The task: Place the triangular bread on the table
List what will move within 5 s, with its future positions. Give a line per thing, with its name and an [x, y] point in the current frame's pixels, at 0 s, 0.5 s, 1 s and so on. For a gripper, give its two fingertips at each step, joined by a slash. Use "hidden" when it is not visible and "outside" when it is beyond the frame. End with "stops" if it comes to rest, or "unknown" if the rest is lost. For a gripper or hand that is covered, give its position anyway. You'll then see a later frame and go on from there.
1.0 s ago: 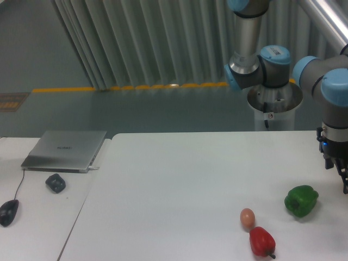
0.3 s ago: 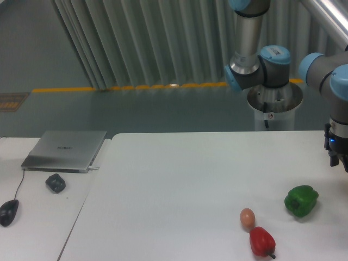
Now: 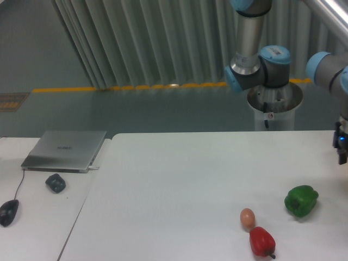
gripper: outside/[341, 165] outside outside outside outside outside outside outside outside outside outside

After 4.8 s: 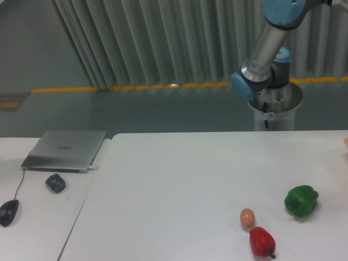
triangular bread: hidden hidden hidden hidden [344, 176] [334, 177] [327, 177] [330, 179] [333, 181] stops
gripper: outside outside outside outside [347, 183]/[336, 176] [333, 179]/[324, 172] [326, 179]/[315, 169] [335, 183]/[312, 163] [346, 181]/[320, 162] outside/[328, 163] outside/[330, 164]

